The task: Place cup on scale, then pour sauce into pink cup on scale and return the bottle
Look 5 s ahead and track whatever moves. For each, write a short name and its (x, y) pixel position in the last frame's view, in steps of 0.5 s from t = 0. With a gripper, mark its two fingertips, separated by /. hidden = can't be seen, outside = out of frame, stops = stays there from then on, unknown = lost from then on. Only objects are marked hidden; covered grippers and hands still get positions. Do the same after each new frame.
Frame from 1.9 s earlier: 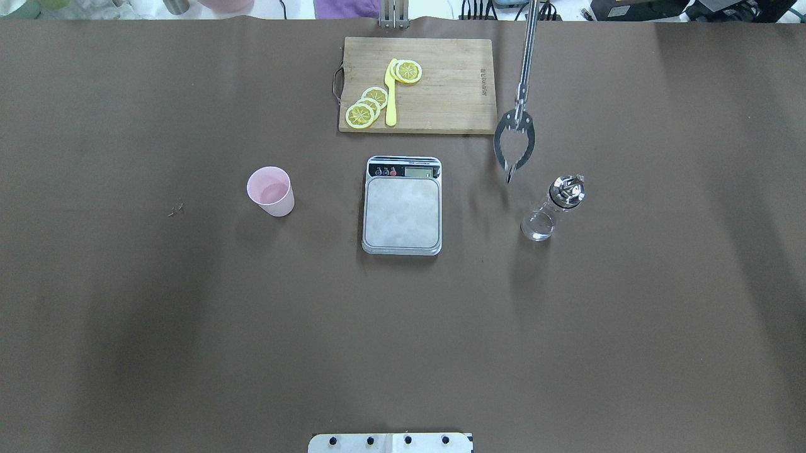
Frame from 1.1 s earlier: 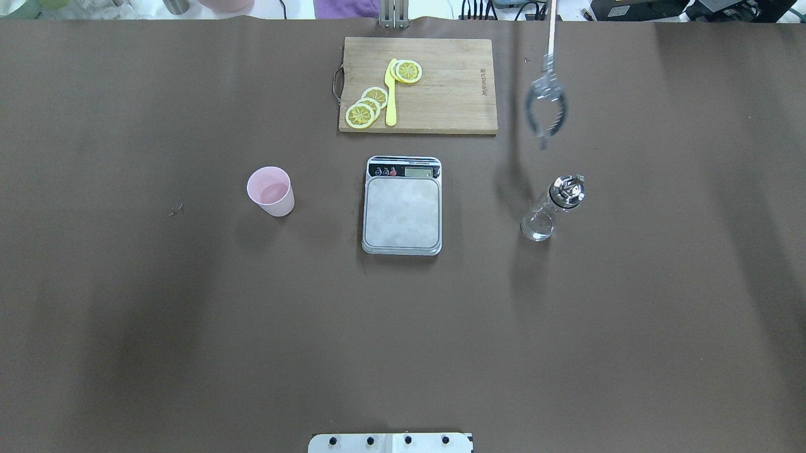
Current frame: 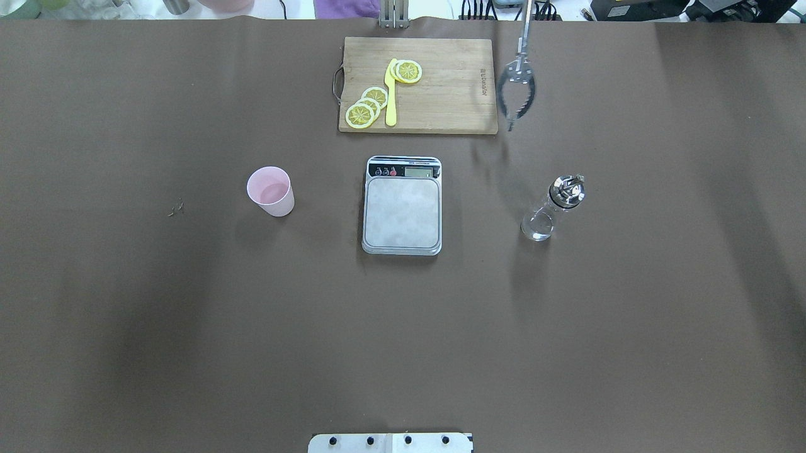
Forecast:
pink plastic cup: (271, 191) (271, 191) (271, 191) (271, 191) (271, 191) (271, 191) (271, 191) (271, 191) (271, 191) (273, 190) (310, 160)
metal reacher tool: (520, 76) (518, 34) hidden hidden hidden hidden hidden hidden hidden hidden hidden
robot's left gripper: outside outside outside (18, 144)/(62, 147) (175, 174)/(217, 178) (217, 185)/(253, 189) (224, 185)/(254, 189) (232, 182)/(259, 186) (242, 183)/(260, 185) (254, 184)/(255, 184) (287, 158)/(288, 158)
robot's right gripper: outside outside outside outside outside outside outside outside outside outside (780, 184)/outside

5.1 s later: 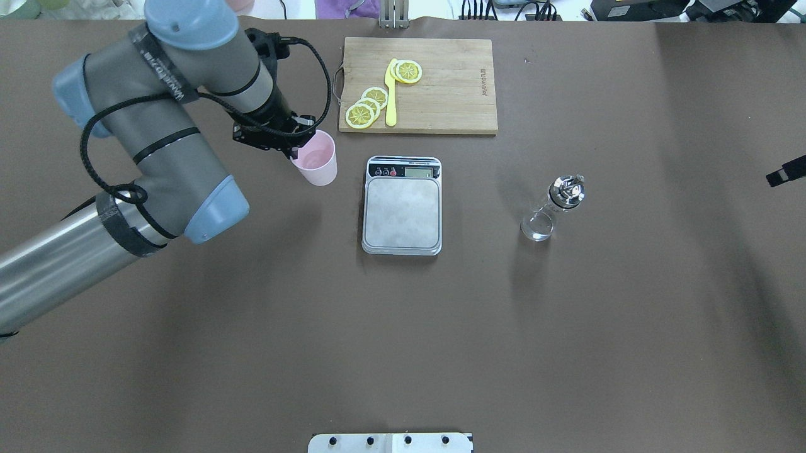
pink plastic cup: (314, 157) (369, 162) (396, 184) (400, 185) stops
robot's left gripper: (293, 154)/(294, 154) (350, 162)/(351, 162) (378, 182)/(379, 182) (380, 182)/(381, 182) (382, 188)/(383, 188) (377, 189)/(389, 188) (324, 169)/(376, 163) (279, 150)/(335, 142) (247, 126)/(303, 118) (158, 117)/(213, 115) (41, 122)/(101, 124)
robot's right gripper: (772, 184)/outside (689, 193)/(726, 186) (647, 200)/(685, 194) (640, 203)/(678, 197) (637, 205)/(675, 198) (635, 204)/(673, 197) (618, 203)/(656, 194) (592, 221)/(626, 203) (606, 229)/(634, 206) (618, 234)/(638, 206) (596, 217)/(613, 185)

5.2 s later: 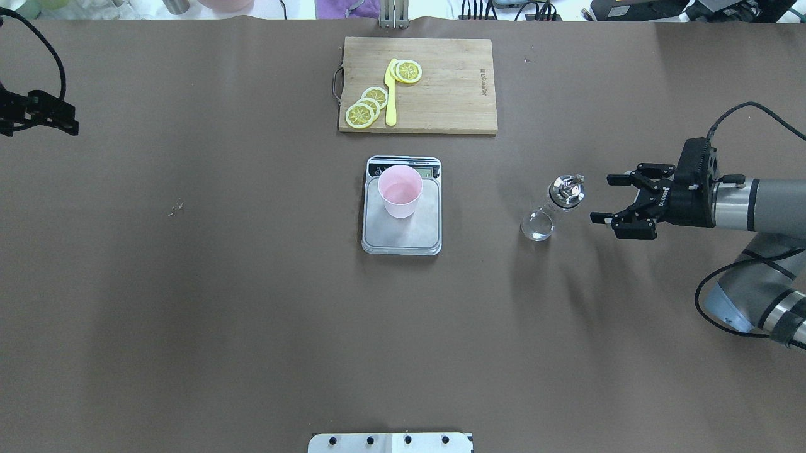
glass bottle with metal spout: (553, 209) (553, 209) (553, 209) (552, 211) (550, 213) (545, 214) (535, 214) (532, 209) (537, 197) (529, 177) (512, 154)
robot's left gripper: (12, 129)/(73, 129) outside/(51, 131) outside/(48, 129) outside/(45, 126) outside/(45, 126) outside/(44, 125) outside/(43, 125) outside/(43, 124) outside/(40, 125) stops
robot's right gripper: (590, 217)/(606, 182) (567, 237)/(579, 198) (548, 241)/(560, 202) (545, 239)/(560, 202) (534, 241)/(551, 205) (527, 241)/(540, 212) (514, 235)/(526, 209) (513, 233)/(525, 206) (522, 221)/(534, 195) (511, 191)/(524, 165) (506, 181)/(518, 154)

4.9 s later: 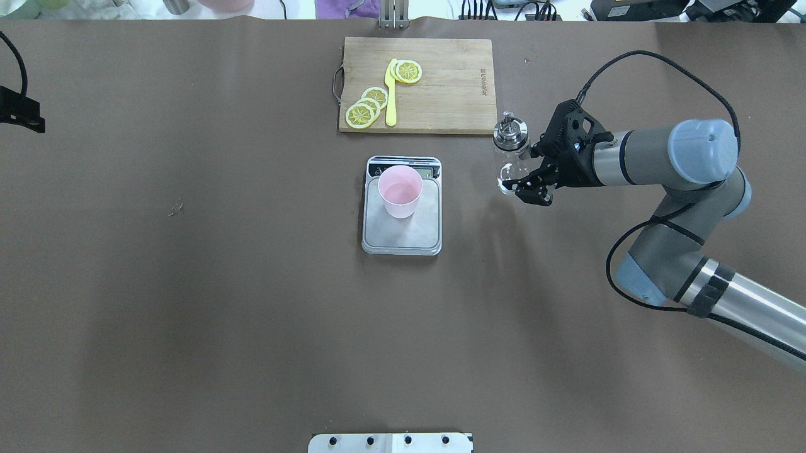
glass bottle with metal spout: (513, 155) (507, 160) (502, 169) (498, 173) (494, 176) (486, 173) (477, 167) (473, 160) (475, 156) (479, 156) (485, 158)
robot's left gripper: outside/(38, 125) outside/(27, 128) outside/(8, 143) outside outside outside outside stops
robot's right gripper: (505, 183)/(517, 155) (508, 185)/(520, 155) (513, 202)/(524, 171) (516, 211)/(526, 177) (507, 204)/(517, 170) (501, 197)/(512, 163) (498, 191)/(508, 157) (508, 181)/(516, 146) (513, 174)/(519, 137) (521, 173)/(525, 135) (526, 173)/(528, 135)

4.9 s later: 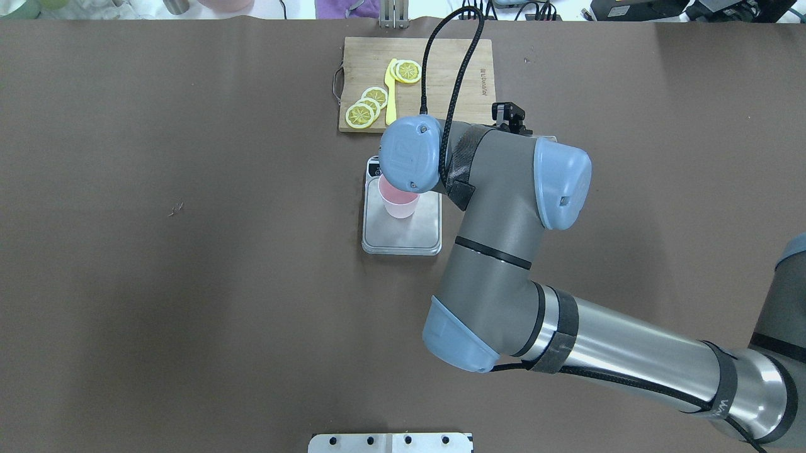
glass bottle with metal spout: (485, 159) (486, 155) (486, 151) (485, 149) (487, 148) (490, 143) (490, 141) (488, 142) (493, 156) (521, 155) (555, 152)
robot's right gripper: (525, 173)/(528, 135) (526, 170)/(528, 131) (526, 166)/(526, 126) (525, 165)/(524, 125) (528, 160)/(524, 120) (531, 155)/(525, 115) (531, 156)/(525, 116) (521, 157)/(517, 118) (516, 171)/(518, 134) (531, 179)/(540, 143) (570, 177)/(585, 144)

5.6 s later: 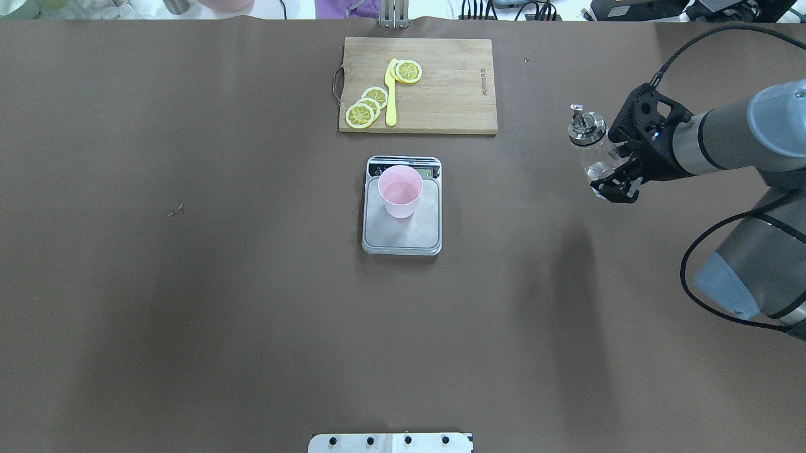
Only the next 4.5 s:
glass bottle with metal spout: (596, 147) (644, 150) (693, 152) (714, 157) (705, 168) (688, 182) (685, 189) (682, 193) (688, 201) (693, 211)
robot's right gripper: (595, 185)/(611, 157) (626, 177)/(643, 156) (685, 177)/(702, 156) (694, 185)/(709, 162) (671, 202)/(683, 179) (665, 212)/(676, 188) (663, 217)/(673, 193) (663, 221)/(673, 198) (673, 231)/(684, 201) (685, 242)/(698, 208)

